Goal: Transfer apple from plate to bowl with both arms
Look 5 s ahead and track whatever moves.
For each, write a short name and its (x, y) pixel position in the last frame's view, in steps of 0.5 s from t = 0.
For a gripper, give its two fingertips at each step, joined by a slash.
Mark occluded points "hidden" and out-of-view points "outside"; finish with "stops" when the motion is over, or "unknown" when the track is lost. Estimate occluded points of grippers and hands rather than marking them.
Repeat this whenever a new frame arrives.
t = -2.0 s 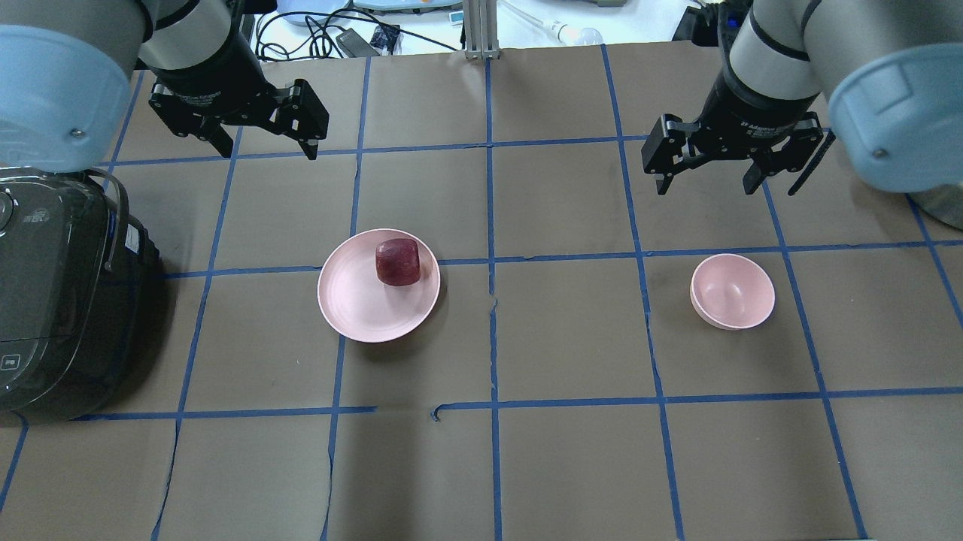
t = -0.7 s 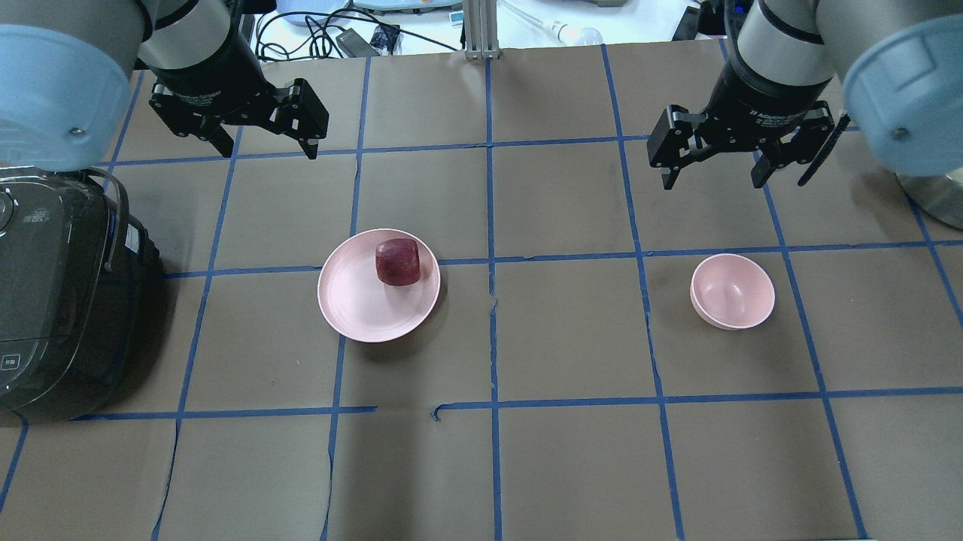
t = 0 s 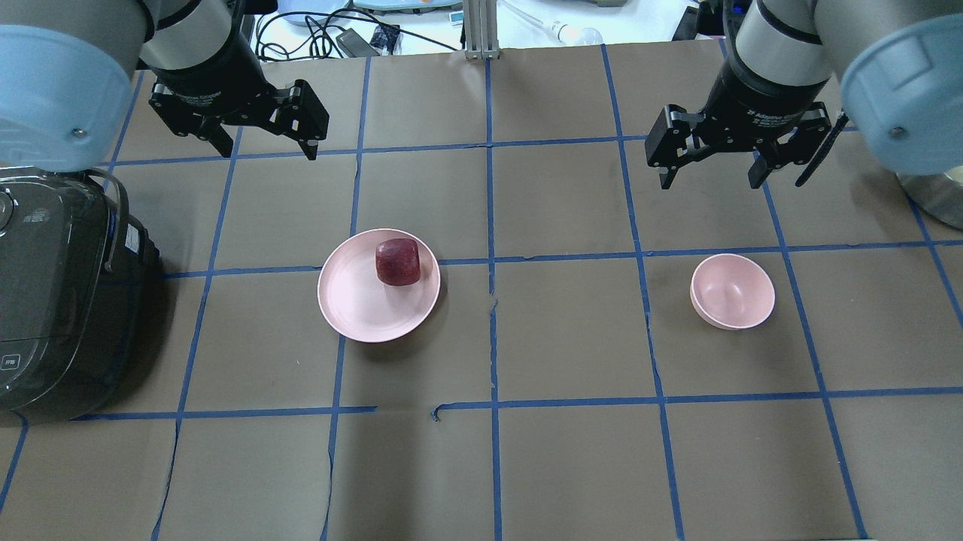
small pink bowl: (733, 292) (733, 292) (733, 292) (733, 292) (733, 292) (733, 292) (733, 292) (733, 292) (729, 288) (689, 273) (602, 287)
robot's left gripper: (234, 152)/(312, 153) (236, 153)/(313, 155) (237, 154)/(314, 155) (238, 155)/(315, 156) (240, 157)/(316, 157) (262, 161)/(335, 158) (319, 192)/(384, 187) (351, 228)/(409, 219) (364, 244)/(418, 235) (375, 258)/(427, 250) (371, 260)/(411, 256)
robot's right gripper: (666, 183)/(747, 183) (667, 184)/(748, 184) (670, 182)/(751, 182) (714, 177)/(795, 180) (749, 196)/(822, 196) (763, 243)/(824, 239) (747, 286)/(801, 282) (743, 300)/(784, 296) (760, 298)/(763, 298) (718, 282)/(721, 282) (627, 298)/(630, 298)

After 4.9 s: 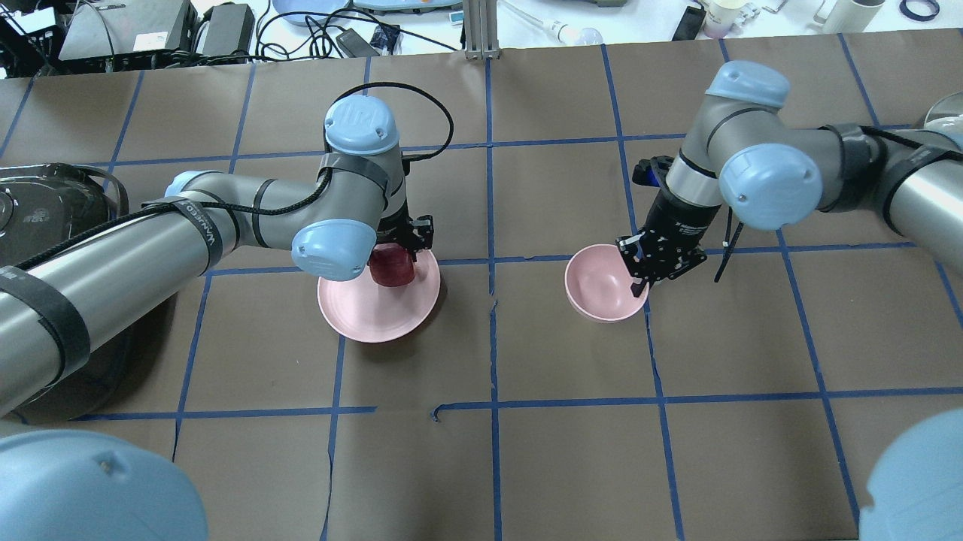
red apple: (391, 263) (389, 252) (409, 241) (449, 233) (544, 265) hidden (588, 313) stops
small pink bowl: (606, 283) (588, 304) stops
robot's left gripper: (370, 260)/(415, 256) (369, 249)/(409, 245) (377, 229)/(419, 225) (428, 227)/(471, 223) (517, 252)/(563, 248) (555, 293)/(600, 289) (559, 297)/(602, 294) (557, 299)/(602, 296) (549, 281)/(608, 278) (463, 228)/(526, 224) (319, 186)/(386, 183)
robot's right gripper: (641, 292)/(644, 293) (613, 318)/(616, 318) (603, 303)/(630, 307) (623, 226)/(682, 233) (727, 171)/(790, 176) (758, 175)/(821, 183) (757, 178)/(820, 186) (760, 178)/(823, 186) (760, 170)/(824, 179) (753, 155)/(822, 163) (711, 151)/(791, 159)

